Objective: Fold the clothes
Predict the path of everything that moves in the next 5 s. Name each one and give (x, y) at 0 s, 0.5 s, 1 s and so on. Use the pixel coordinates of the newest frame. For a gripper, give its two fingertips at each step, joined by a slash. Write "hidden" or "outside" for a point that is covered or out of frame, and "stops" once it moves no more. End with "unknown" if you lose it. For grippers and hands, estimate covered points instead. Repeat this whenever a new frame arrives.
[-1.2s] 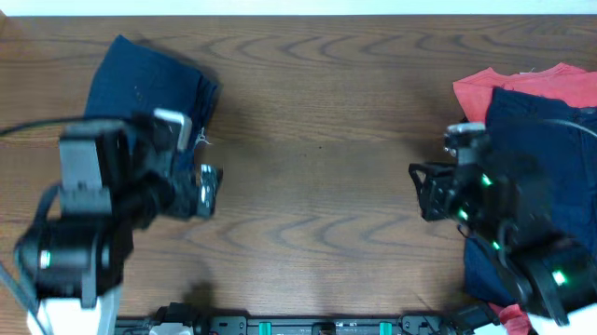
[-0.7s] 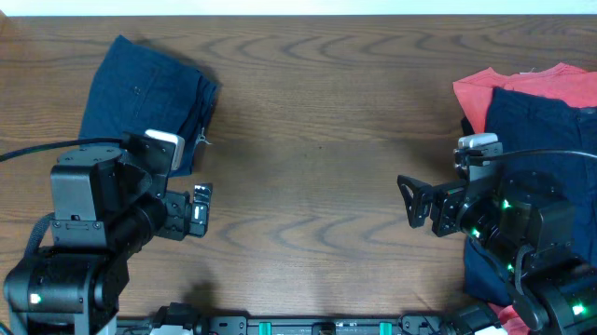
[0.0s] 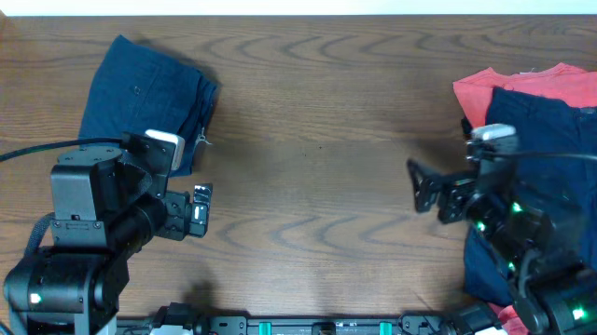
robot's left gripper: (154, 170)/(212, 186) (154, 170)/(212, 186) (154, 170)/(212, 186) (154, 170)/(212, 186) (155, 170)/(213, 187) (151, 157)/(214, 179) (169, 181)/(225, 197) (173, 180)/(226, 189) (181, 185)/(231, 194) stops
robot's right gripper: (414, 158)/(469, 146) (440, 186)/(493, 184) (430, 188)/(480, 185) stops

